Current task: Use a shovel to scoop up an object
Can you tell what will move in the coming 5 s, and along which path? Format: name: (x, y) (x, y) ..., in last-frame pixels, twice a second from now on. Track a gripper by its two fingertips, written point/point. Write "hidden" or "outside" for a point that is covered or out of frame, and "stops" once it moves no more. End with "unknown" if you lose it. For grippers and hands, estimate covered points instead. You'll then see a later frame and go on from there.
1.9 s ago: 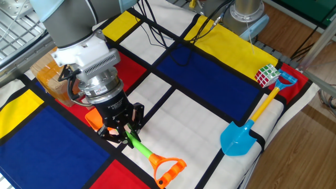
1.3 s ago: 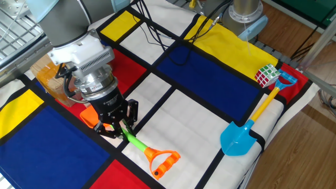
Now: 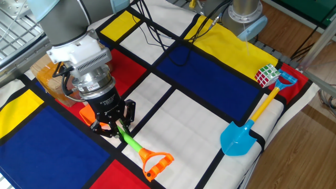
orange and green toy shovel: (126, 138) (125, 136) (124, 134) (124, 135) (126, 135) (127, 135) (129, 135) (128, 135) (128, 134) (125, 131) (123, 129)
gripper: (130, 135)/(125, 139) (129, 131)/(124, 135) (128, 131)/(122, 135) (129, 132)/(124, 136) (132, 133)/(126, 137) (134, 133)/(129, 137) (134, 132)/(129, 137) (133, 132)/(127, 136) (132, 131)/(127, 135) (131, 130)/(125, 134) (128, 128)/(123, 132)

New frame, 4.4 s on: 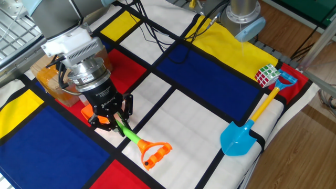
orange and green toy shovel: (125, 132) (123, 130) (121, 128) (118, 128) (117, 128) (116, 128) (116, 129) stops
taped cardboard box: (71, 71) (71, 71) (70, 70) (69, 68) (69, 68) (68, 67) (68, 67) (68, 67) (67, 66) stops
small wooden cube: (85, 99) (84, 98) (82, 97) (79, 95) (78, 95) (77, 95) (77, 94) (77, 94) (75, 94) stops
gripper: (131, 130)/(126, 134) (129, 128)/(124, 132) (126, 127)/(121, 131) (123, 126)/(118, 130) (121, 127)/(116, 130) (120, 127)/(115, 130) (120, 127)/(115, 131) (120, 127)/(115, 131) (119, 126)/(114, 130) stops

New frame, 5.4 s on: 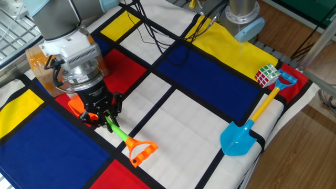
orange and green toy shovel: (113, 128) (112, 128) (112, 128) (113, 129) (116, 128) (117, 128) (114, 130) (114, 130) (113, 125) (111, 121) (109, 122)
small wooden cube: (72, 93) (72, 93) (71, 93) (71, 93) (71, 93) (71, 93) (71, 93) (71, 93) (69, 91) (66, 90) (61, 88)

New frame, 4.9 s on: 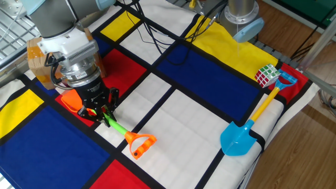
orange and green toy shovel: (109, 121) (106, 123) (105, 124) (104, 125) (104, 126) (103, 128) (101, 128) (98, 124) (97, 120) stops
small wooden cube: (61, 88) (60, 88) (59, 88) (59, 88) (59, 88) (59, 88) (59, 88) (56, 87) (53, 86) stops
gripper: (114, 121)/(109, 124) (111, 123)/(106, 126) (110, 123)/(105, 126) (110, 124)/(105, 128) (110, 126)/(105, 129) (108, 128)/(102, 131) (105, 127)/(100, 130) (101, 122)/(96, 125) (100, 119)/(95, 121) stops

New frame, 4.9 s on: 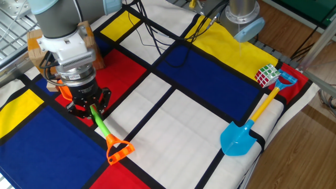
orange and green toy shovel: (97, 120) (97, 119) (97, 119) (97, 119) (97, 118) (98, 117) (98, 114) (97, 112) (96, 114) (93, 110) (93, 109)
gripper: (101, 118)/(95, 121) (101, 117)/(96, 120) (102, 117)/(96, 120) (102, 117)/(97, 120) (102, 117)/(97, 120) (102, 116)/(97, 119) (102, 112)/(97, 114) (102, 110)/(97, 112) (101, 114)/(95, 116) (99, 109)/(93, 112) (96, 103)/(89, 105)

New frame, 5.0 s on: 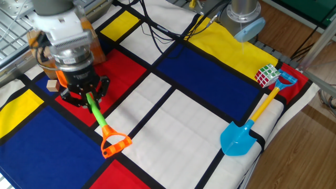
orange and green toy shovel: (93, 109) (93, 109) (90, 103) (87, 105) (86, 105) (86, 105) (85, 103) (85, 102) stops
gripper: (98, 106)/(92, 108) (95, 102)/(89, 104) (95, 102)/(89, 105) (94, 103)/(88, 106) (93, 103)/(86, 106) (91, 103)/(84, 105) (92, 102)/(85, 105) (92, 100)/(86, 102) (89, 98)/(82, 100) stops

